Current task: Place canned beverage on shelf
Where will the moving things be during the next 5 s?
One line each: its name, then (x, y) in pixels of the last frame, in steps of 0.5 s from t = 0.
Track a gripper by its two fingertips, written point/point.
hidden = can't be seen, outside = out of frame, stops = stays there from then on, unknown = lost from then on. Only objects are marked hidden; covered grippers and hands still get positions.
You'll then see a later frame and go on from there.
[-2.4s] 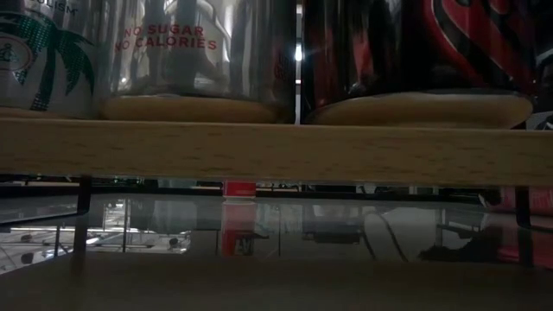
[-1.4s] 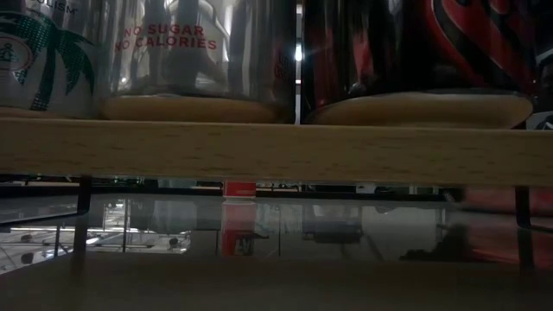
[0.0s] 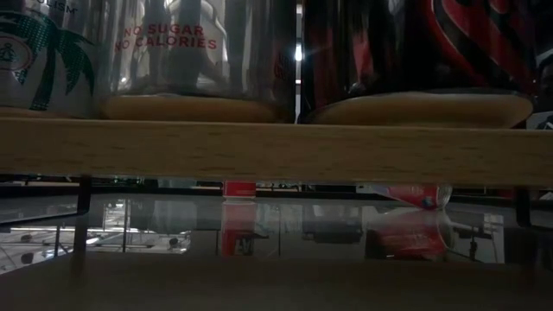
pink-red beverage can: (410, 181) (409, 183) (407, 184) (404, 185) (401, 186) (399, 186) (399, 186) (396, 186) (395, 186) (394, 186) (389, 183)
right gripper: (415, 179)/(404, 173) (415, 177)/(404, 172) (417, 172)/(405, 167) (421, 164)/(406, 160) (423, 160)/(406, 155) (419, 164)/(406, 160) (415, 176)/(406, 171) (403, 191)/(394, 184) stops

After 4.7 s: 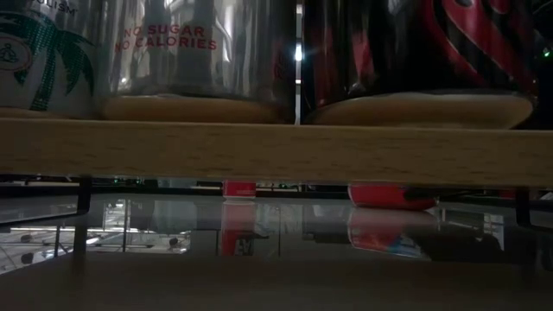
pink-red beverage can: (393, 186) (386, 181) (381, 179) hidden hidden hidden hidden (444, 165) stops
right gripper: (404, 193)/(394, 185) (400, 188)/(391, 181) (404, 171)/(393, 166) (420, 137)/(404, 136) (434, 133)/(410, 133) (445, 140)/(413, 140) (457, 147)/(416, 147) (468, 154)/(419, 154) outside outside outside

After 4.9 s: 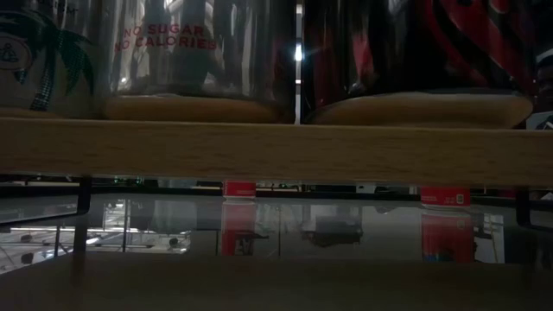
pink-red beverage can: (444, 165) (444, 165) (444, 165) (444, 165) (444, 165) (444, 165) (444, 165) (446, 165) (429, 157) hidden hidden
right gripper: outside outside outside outside outside outside (480, 160)/(414, 160) (472, 160)/(420, 160) (454, 152)/(405, 152) outside outside

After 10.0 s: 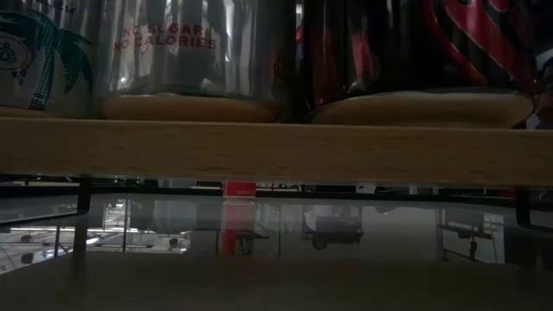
pink-red beverage can: (239, 169) (239, 169) (239, 169) (239, 169) (239, 169) (250, 168) (273, 165) (281, 162) stops

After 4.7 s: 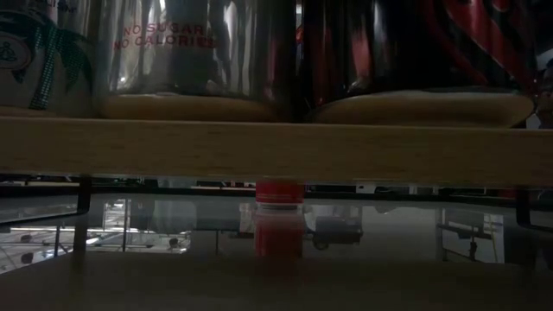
pink-red beverage can: (280, 166) (280, 166) (280, 166) (280, 166) (282, 166) (281, 166) (297, 164) hidden hidden hidden hidden
right gripper: outside outside outside outside (306, 161)/(257, 161) (305, 161)/(257, 161) (321, 159)/(273, 159) outside outside outside outside

